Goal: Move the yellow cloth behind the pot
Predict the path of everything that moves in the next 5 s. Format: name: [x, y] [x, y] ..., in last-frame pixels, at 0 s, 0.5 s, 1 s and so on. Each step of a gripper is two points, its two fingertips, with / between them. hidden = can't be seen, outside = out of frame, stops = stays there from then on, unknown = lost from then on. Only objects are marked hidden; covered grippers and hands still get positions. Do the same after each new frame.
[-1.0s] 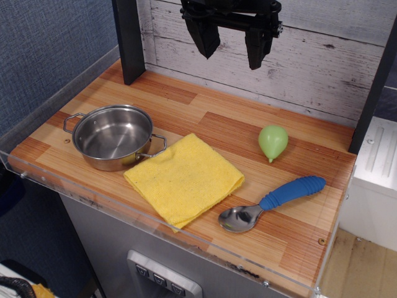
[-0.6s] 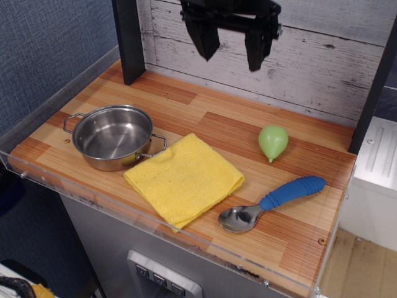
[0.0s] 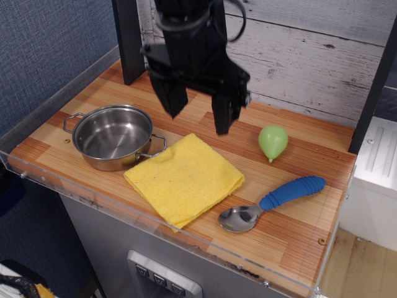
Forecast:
yellow cloth: [184, 180] [184, 180] [184, 180] [196, 172] [207, 164] [219, 153] [232, 132] [221, 117] [195, 107] [180, 108] [169, 109]
green toy pear: [273, 142] [273, 142] [273, 142] [273, 141] [274, 140] [277, 135] [290, 117] [293, 110] stops
black robot gripper: [173, 118]/[221, 135] [166, 140]/[212, 160] [161, 162]/[205, 182] [171, 164]/[213, 181] [181, 165]/[222, 181] [192, 162]/[232, 176] [207, 142]/[246, 153] [197, 127]/[233, 137] [172, 117]/[207, 125] [155, 117]/[190, 125] [143, 117]/[179, 126]

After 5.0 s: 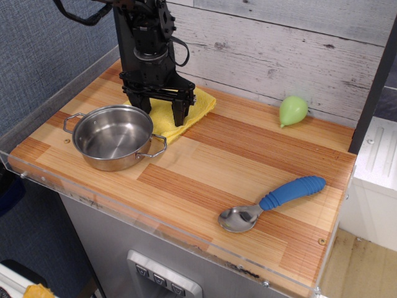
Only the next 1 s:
black robot gripper: [143, 117]/[179, 126] [141, 109]/[178, 116] [146, 85]/[185, 91]

